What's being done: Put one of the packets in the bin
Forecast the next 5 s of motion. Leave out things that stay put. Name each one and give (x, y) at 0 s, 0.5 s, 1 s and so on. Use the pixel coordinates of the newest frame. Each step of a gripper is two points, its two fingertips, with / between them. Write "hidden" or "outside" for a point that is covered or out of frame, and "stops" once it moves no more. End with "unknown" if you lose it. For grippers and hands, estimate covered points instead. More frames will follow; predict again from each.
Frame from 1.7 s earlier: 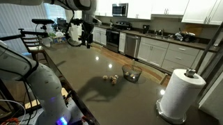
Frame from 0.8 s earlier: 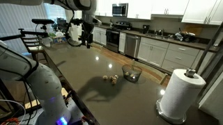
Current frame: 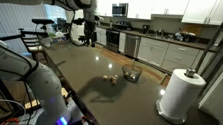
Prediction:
gripper: (93, 47)/(89, 45) (102, 47)/(96, 45) (108, 51)/(102, 48) (115, 54)/(108, 52) (120, 58)/(113, 55) (122, 63)/(116, 60) (124, 70)/(117, 66) (122, 74)/(116, 70) (118, 78)/(112, 73) (119, 79)/(113, 74) (121, 80)/(114, 76)

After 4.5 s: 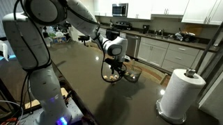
small brown wrapped packet: (114, 82) (114, 82) (114, 82) (114, 82) (114, 82) (114, 82) (112, 79) (110, 75) (110, 69) (113, 65) (117, 62)
gripper: (119, 79)/(113, 74) (121, 81)/(114, 76) (119, 84)/(113, 79) (118, 85)/(112, 80) (116, 85)/(112, 82) (115, 84)/(114, 83) (113, 83)/(112, 82) (110, 76)/(108, 75) (109, 70)/(108, 69) (115, 65)/(113, 64) (119, 60)/(118, 59)

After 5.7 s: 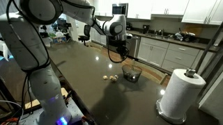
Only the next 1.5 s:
small brown wrapped packet: (123, 58) (127, 66) (131, 73) (132, 76)
gripper: (124, 59)/(122, 59) (126, 59)/(125, 59) (130, 59)/(126, 58) (131, 58)/(124, 56)

